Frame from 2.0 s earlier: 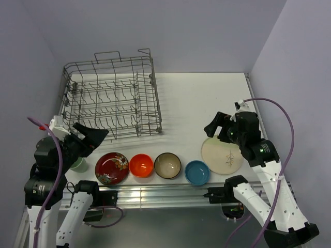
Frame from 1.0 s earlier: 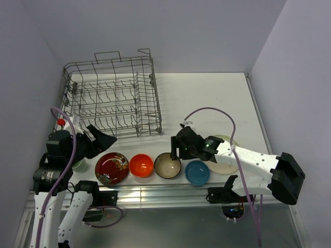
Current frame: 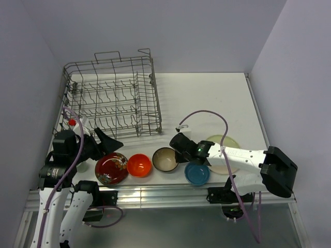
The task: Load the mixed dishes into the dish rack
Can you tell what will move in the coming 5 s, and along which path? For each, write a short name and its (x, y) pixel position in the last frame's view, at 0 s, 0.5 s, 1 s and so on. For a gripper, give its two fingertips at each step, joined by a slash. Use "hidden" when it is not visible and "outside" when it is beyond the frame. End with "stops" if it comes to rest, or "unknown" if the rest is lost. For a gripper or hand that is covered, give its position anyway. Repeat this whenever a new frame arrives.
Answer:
dark teal bowl with beige interior: (165, 160) (170, 156) (162, 150) (154, 144) (153, 142) (150, 140) (150, 139) (151, 139) (151, 139) (149, 139) (139, 123)
robot's left gripper: (113, 148)/(122, 143) (121, 146)/(128, 142) (136, 146)/(142, 144) (139, 144)/(146, 142) (141, 145)/(147, 142) (143, 146)/(147, 143) (142, 145)/(145, 142) (142, 145)/(144, 141) (142, 144)/(145, 140) (140, 144)/(143, 140) (133, 138)/(139, 134)
robot's right gripper: (178, 156)/(178, 156) (182, 152)/(182, 152) (166, 141)/(166, 141) (164, 140)/(164, 140) (162, 137)/(162, 137) (160, 135)/(160, 135) (160, 134)/(160, 134) (160, 134)/(160, 134) (161, 134)/(161, 134) (157, 132)/(160, 131) (154, 127)/(167, 124)

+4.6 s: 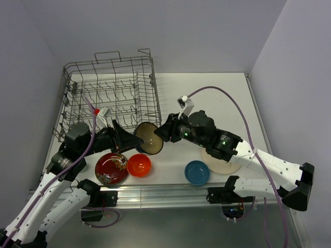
dark teal bowl with beige interior: (148, 138) (135, 116) (123, 96) (112, 77) (121, 76) (124, 80) (124, 79) (127, 80) (129, 83) (131, 88) (131, 88)
robot's left gripper: (138, 144)/(143, 140) (128, 131)/(137, 127) (112, 96)/(128, 91) (102, 80)/(118, 78) (114, 77)/(128, 78) (118, 81)/(131, 83) (120, 80)/(133, 81) (121, 80)/(134, 82) (121, 81)/(137, 83) (123, 85)/(139, 85) (117, 81)/(133, 78)
robot's right gripper: (155, 130)/(161, 129) (159, 124)/(173, 122) (181, 111)/(197, 111) (189, 109)/(204, 109) (191, 112)/(206, 111) (190, 120)/(205, 120) (193, 131)/(208, 132) (196, 133)/(210, 135) (197, 135)/(211, 137) (197, 136)/(211, 138) (196, 142)/(211, 145)

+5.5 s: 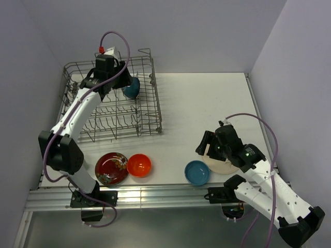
blue bowl: (197, 173) (197, 173) (197, 173) (197, 173) (192, 168) (178, 139) (168, 129) (164, 127) (157, 120) (124, 89) (117, 85)
robot's left gripper: (124, 82)/(133, 80) (126, 91)/(136, 88) (127, 90)/(136, 86) (123, 87)/(133, 84) (121, 93)/(131, 90) (139, 117)/(147, 117) (154, 126)/(159, 129) (155, 126)/(159, 129) (151, 120)/(156, 121) (108, 89)/(117, 86) (101, 84)/(101, 84)
robot's right gripper: (197, 150)/(211, 154) (200, 153)/(214, 159) (205, 171)/(217, 176) (205, 176)/(213, 179) (203, 172)/(204, 172) (187, 141)/(187, 141) (176, 131)/(176, 131) (172, 130)/(173, 130) (163, 126)/(180, 126) (189, 118)/(207, 121) (193, 126)/(211, 128)

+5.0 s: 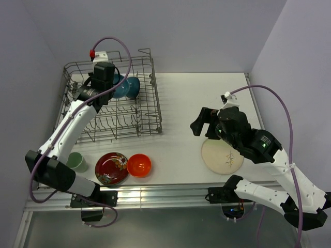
blue bowl: (118, 86) (115, 82) (131, 90) (148, 101) (148, 105) (149, 109) (158, 111) (179, 110) (177, 110) (172, 107) (170, 105)
robot's left gripper: (102, 85)/(102, 85) (94, 78)/(94, 78) (123, 88)/(123, 88) (141, 100)/(141, 100) (139, 100)/(139, 100) (138, 102)/(138, 102) (138, 105)/(150, 107) (148, 113)/(148, 114) (152, 112)/(144, 116) (158, 111)/(151, 112) (162, 109)/(155, 106)
robot's right gripper: (192, 125)/(211, 127) (193, 128)/(211, 129) (162, 120)/(175, 120) (151, 107)/(162, 107) (149, 105)/(161, 108) (151, 105)/(157, 107) (162, 111)/(169, 113) (186, 109)/(189, 112) (185, 108)/(186, 111) (180, 106)/(180, 110) (176, 104)/(177, 107)

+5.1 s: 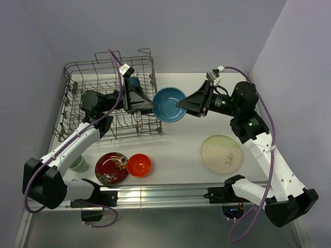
blue bowl: (170, 105) (170, 104) (177, 102) (172, 102) (171, 103) (169, 102) (166, 100) (164, 99) (153, 98) (120, 89) (102, 82)
robot's left gripper: (162, 109)/(155, 105) (161, 107)/(153, 102) (162, 107)/(154, 102) (162, 106)/(155, 100) (162, 106)/(155, 99) (163, 106)/(160, 99) (162, 106)/(161, 101) (155, 101)/(154, 98) (142, 101)/(145, 98) (109, 89)/(117, 86) (95, 87)/(105, 85)
robot's right gripper: (176, 104)/(177, 107) (176, 102)/(176, 106) (174, 102)/(174, 103) (171, 103)/(171, 105) (170, 104)/(171, 105) (171, 104)/(173, 105) (171, 104)/(173, 105) (168, 101)/(177, 105) (166, 99)/(176, 103) (170, 98)/(180, 102) (173, 102)/(183, 107)

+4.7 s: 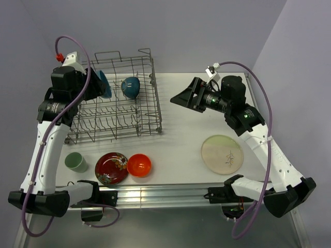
blue bowl: (102, 85) (102, 80) (103, 78) (105, 80) (106, 82) (109, 83) (111, 86) (113, 90) stops
orange bowl: (139, 165) (139, 165) (139, 165) (139, 165) (139, 165) (139, 165) (139, 165) (139, 165) (140, 165) (144, 164) (153, 137)
robot's left gripper: (95, 88)/(106, 85) (95, 83)/(106, 81) (99, 80)/(109, 79) (100, 83)/(109, 81) (102, 81)/(112, 80) (104, 82)/(114, 81) (102, 84)/(118, 83) (96, 87)/(114, 84) (86, 93)/(103, 85) (91, 107)/(107, 100) (129, 118)/(137, 115)
robot's right gripper: (172, 99)/(182, 103) (175, 102)/(185, 107) (180, 104)/(190, 109) (180, 105)/(188, 110) (179, 106)/(188, 111) (179, 106)/(187, 112) (176, 112)/(186, 116) (164, 141)/(176, 142) (150, 162)/(162, 161) (150, 165)/(150, 165) (161, 139)/(161, 139)

